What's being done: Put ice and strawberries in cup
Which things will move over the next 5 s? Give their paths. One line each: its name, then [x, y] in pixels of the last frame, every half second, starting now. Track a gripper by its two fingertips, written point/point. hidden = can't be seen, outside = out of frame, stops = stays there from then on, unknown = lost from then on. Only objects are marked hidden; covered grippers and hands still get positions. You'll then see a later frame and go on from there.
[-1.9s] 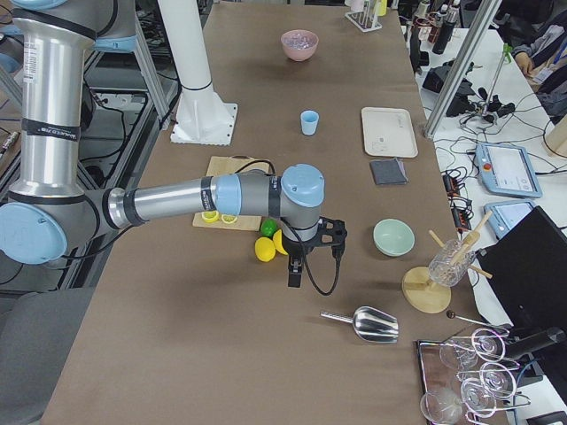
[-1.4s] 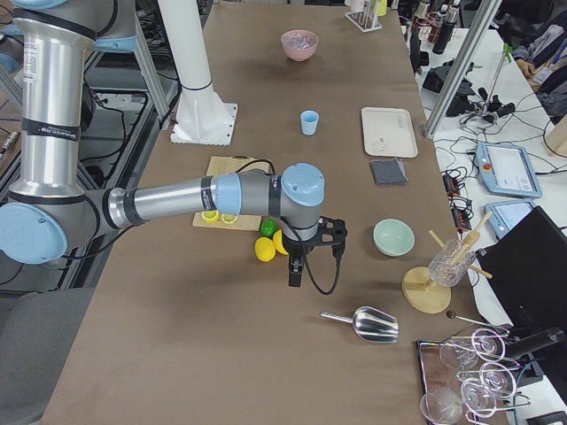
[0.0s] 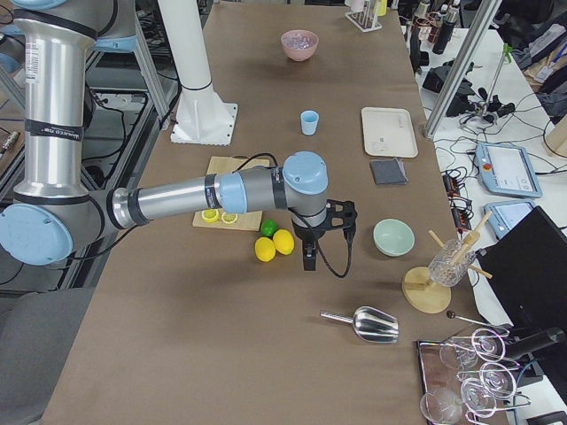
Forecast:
robot's left gripper: outside outside outside/[316, 0] outside/[316, 0] outside [327, 1]/[322, 5] [325, 16]/[320, 22] [318, 15]/[314, 21] [305, 23]/[301, 29] [303, 34]/[299, 41] [307, 40]/[303, 47]
robot's right gripper: [311, 238]/[311, 268] [316, 223]/[315, 253] [320, 185]/[317, 209] [311, 169]/[307, 189] [311, 163]/[308, 183] [314, 161]/[312, 181] stops

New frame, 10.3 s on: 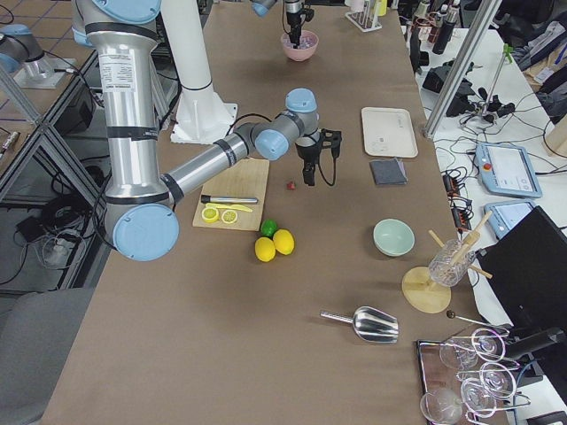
clear ice cube: [296, 46] [296, 46] [297, 45] [301, 48] [310, 52] [318, 56] hidden hidden hidden hidden hidden
robot's left gripper: [298, 45]/[295, 48] [298, 45]/[295, 49] [297, 45]/[295, 48] [301, 42]/[298, 45] [314, 36]/[311, 37] [324, 43]/[323, 43] [321, 71]/[320, 72] [308, 100]/[307, 100] [306, 106]/[305, 107] [312, 109]/[311, 110] [313, 111]/[312, 112]

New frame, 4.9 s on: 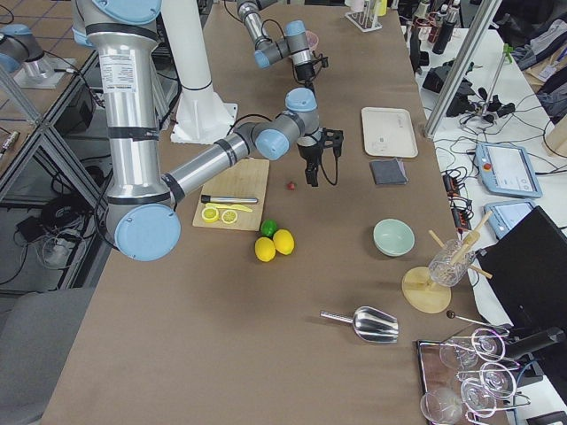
robot's left gripper: [313, 110]/[312, 112] [313, 109]/[311, 112] [313, 105]/[311, 108] [310, 82]/[309, 89] [312, 52]/[309, 62] [316, 36]/[312, 46] [310, 34]/[304, 43] [305, 31]/[300, 38] [304, 32]/[300, 38] [301, 36]/[297, 42] [297, 40]/[292, 46]

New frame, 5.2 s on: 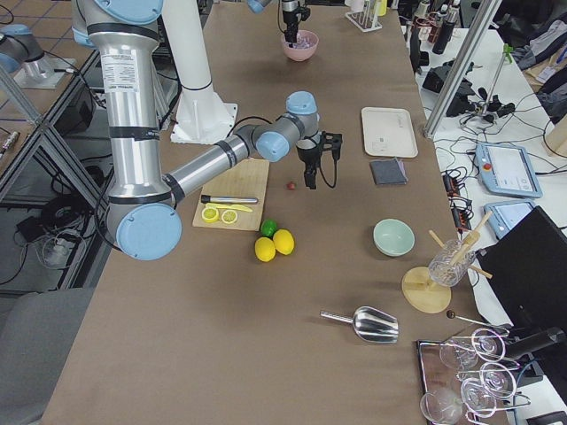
clear ice cube: [291, 45] [291, 45] [291, 45] [291, 45] [296, 44] [305, 43] [313, 42] [315, 57] [315, 77] hidden hidden
robot's left gripper: [295, 41]/[291, 47] [293, 43]/[290, 48] [293, 44]/[290, 48] [292, 45]/[290, 47] [294, 45]/[292, 47] [300, 42]/[299, 44] [313, 40]/[311, 41] [319, 50]/[318, 51] [316, 74]/[315, 75] [312, 95]/[311, 96] [309, 104]/[308, 106]

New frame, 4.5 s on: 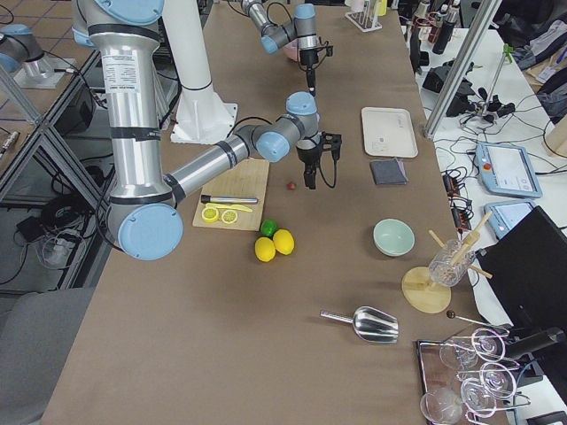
robot's left gripper: [312, 95]/[311, 96] [309, 105]/[308, 106] [307, 108]/[307, 109] [309, 113]/[308, 115] [318, 110]/[317, 111] [311, 114]/[310, 116] [314, 112]/[313, 114] [315, 110]/[314, 113] [316, 100]/[314, 107] [323, 61]/[319, 71] [336, 19]/[329, 29]

